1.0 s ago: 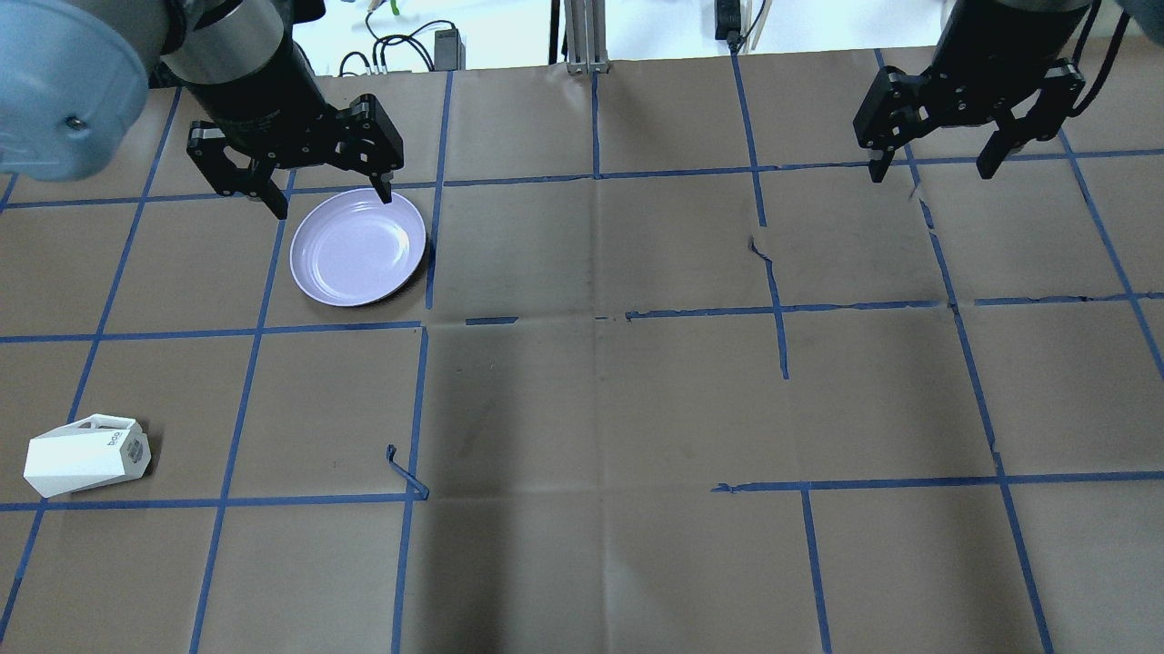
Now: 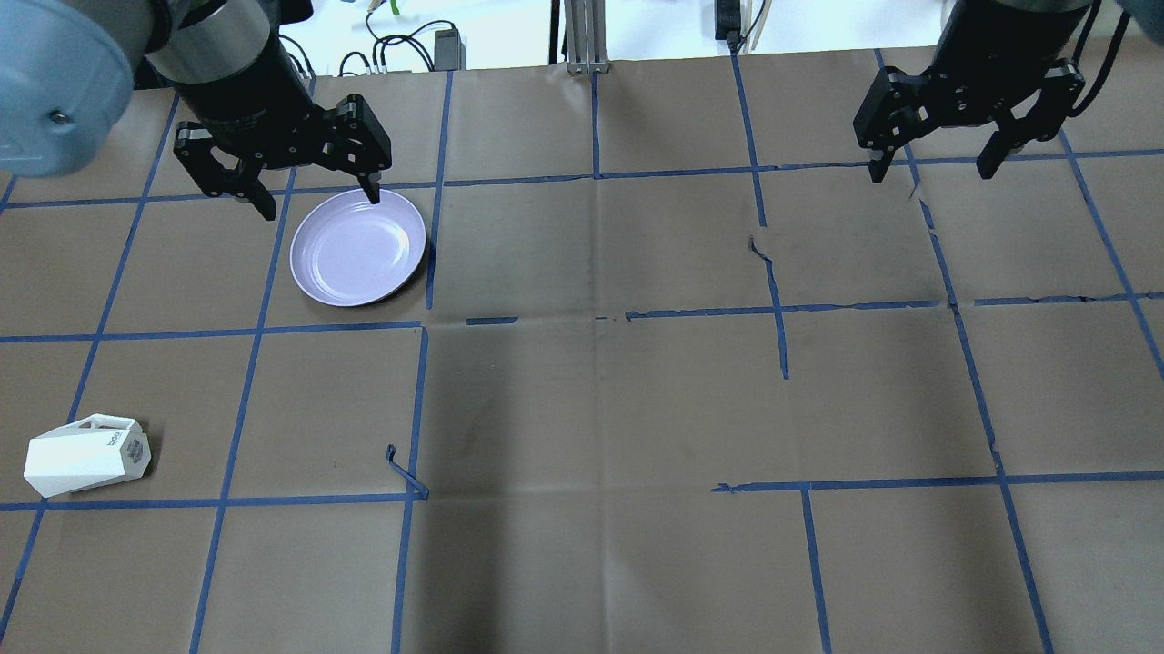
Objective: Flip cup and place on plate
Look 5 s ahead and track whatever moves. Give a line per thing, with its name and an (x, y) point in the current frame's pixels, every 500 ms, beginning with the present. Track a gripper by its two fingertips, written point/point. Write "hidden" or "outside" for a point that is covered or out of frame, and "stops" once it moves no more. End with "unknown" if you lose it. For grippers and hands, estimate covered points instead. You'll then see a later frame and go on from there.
white faceted cup: (87, 456) (87, 456) (87, 456) (87, 456) (87, 456) (87, 456) (87, 456) (87, 456) (87, 456) (58, 439) (32, 407)
robot's left gripper: (213, 210)/(310, 196) outside/(84, 229) outside outside outside outside (30, 460)/outside (55, 459)/(11, 441) (51, 448)/(38, 443) (23, 433)/(21, 432) outside

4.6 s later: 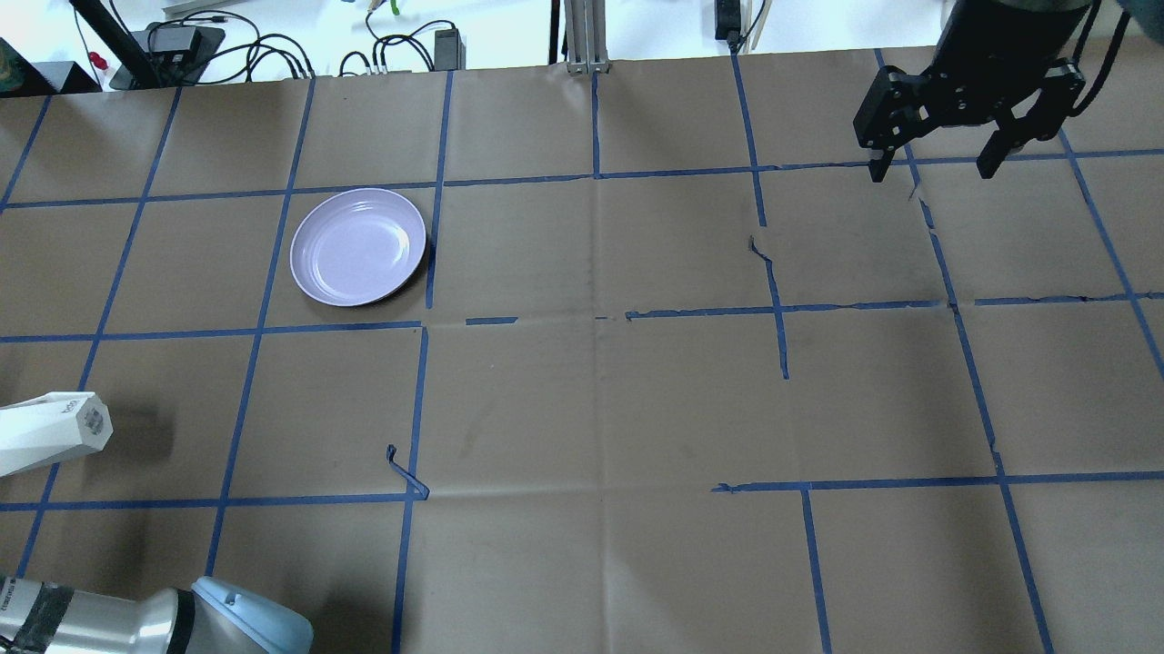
white faceted cup: (47, 432) (26, 396) (28, 333) (103, 215) (208, 158) (263, 155) (321, 212) (341, 236) stops
robot's left gripper: (1, 423)/outside outside outside (90, 186)/(92, 184) (237, 126)/(240, 127) (299, 146)/(302, 147) (343, 196)/(346, 197) (364, 224)/(367, 225) (334, 203)/(377, 210) (289, 188)/(365, 193) (306, 223)/(398, 219)

